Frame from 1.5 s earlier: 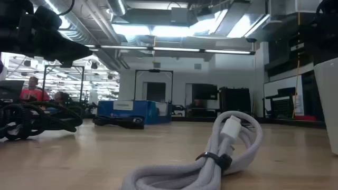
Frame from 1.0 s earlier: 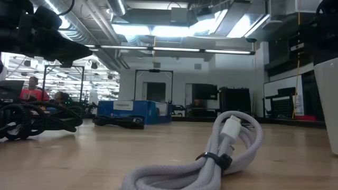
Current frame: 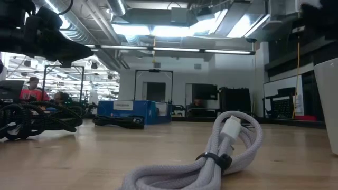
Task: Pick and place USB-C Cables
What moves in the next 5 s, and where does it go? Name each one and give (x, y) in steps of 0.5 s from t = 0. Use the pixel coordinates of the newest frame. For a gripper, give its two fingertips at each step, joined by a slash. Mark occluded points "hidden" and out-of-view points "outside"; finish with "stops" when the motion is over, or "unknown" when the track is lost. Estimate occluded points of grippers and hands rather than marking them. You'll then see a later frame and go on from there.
small dark coiled cable: (247, 126) (247, 126) (247, 126) (247, 126) (247, 126) (247, 126) (247, 126) (247, 126) (247, 126) (249, 117) (274, 82)
robot's left gripper: (94, 54)/(92, 51) (95, 44)/(95, 39) (99, 26)/(99, 21) (123, 41)/(125, 37) (127, 50)/(129, 47) stops
robot's right gripper: outside outside outside (230, 19)/(234, 22) (216, 80)/(221, 81) (214, 93)/(220, 94) (232, 99)/(236, 100) (227, 101)/(234, 102) (228, 115)/(236, 117) (241, 125)/(244, 125) (256, 79)/(257, 80)

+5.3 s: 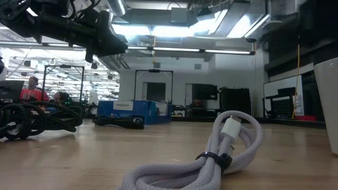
robot's right gripper: (316, 37)/(315, 40) outside outside outside outside outside outside outside outside outside outside

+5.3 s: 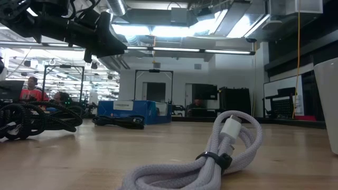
robot's left gripper: (125, 51)/(127, 47) (125, 51)/(127, 47) (125, 51)/(127, 47) (125, 51)/(127, 47) (125, 51)/(127, 47) (125, 50)/(127, 47) (103, 69)/(103, 63) outside outside outside outside
robot's right gripper: outside outside outside (302, 40)/(291, 49) (199, 27)/(202, 32) (182, 33)/(190, 38) (195, 46)/(203, 48) (200, 49)/(207, 51) (202, 50)/(210, 54) (203, 50)/(211, 55) (206, 50)/(214, 57)

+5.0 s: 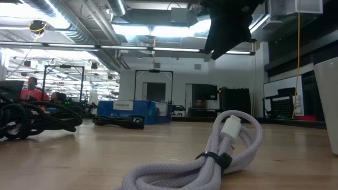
robot's left gripper: outside outside (119, 25)/(120, 24) outside outside outside outside outside (183, 16)/(184, 15) (142, 16)/(141, 15) (129, 58)/(126, 57)
robot's right gripper: (206, 50)/(214, 57) (213, 53)/(217, 58) (310, 65)/(297, 65) outside/(337, 53) (296, 54)/(302, 53) (290, 52)/(297, 52) (293, 54)/(300, 53) (298, 56)/(305, 55) (302, 57)/(309, 57) (303, 59)/(310, 58) (305, 60)/(312, 59)

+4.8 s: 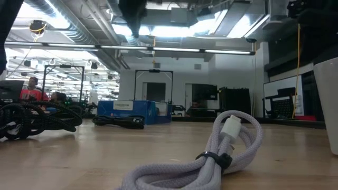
black bundled cable: (119, 122) (119, 122) (119, 122) (119, 122) (119, 122) (119, 122) (119, 122) (118, 122) (132, 107) (182, 46) (215, 9)
robot's left gripper: (137, 38)/(135, 36) (132, 84)/(129, 84) (128, 100)/(126, 100) (124, 103)/(122, 103) (125, 103)/(122, 103) (126, 102)/(121, 104) (130, 107)/(124, 107) (124, 128)/(117, 129) (133, 122)/(131, 123) (198, 38)/(197, 36) outside
robot's right gripper: (304, 59)/(311, 58) (305, 60)/(312, 59) (305, 60)/(312, 59) (305, 60)/(312, 59) (305, 60)/(312, 59) (305, 60)/(312, 59) (305, 60)/(312, 59) (308, 66)/(315, 64) (311, 71)/(318, 69) stops

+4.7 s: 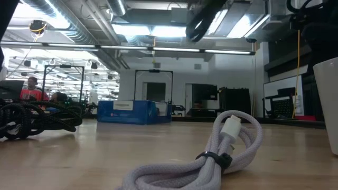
black bundled cable: (209, 12) (218, 8) (227, 4) (249, 14) (271, 4) (276, 3) (266, 12) (250, 31) (187, 67) (184, 55) (194, 42)
robot's left gripper: outside outside outside (272, 3)/(269, 6) outside outside outside (267, 21)/(268, 19) (193, 74)/(193, 72) (188, 36)/(186, 30) (191, 23)/(189, 16)

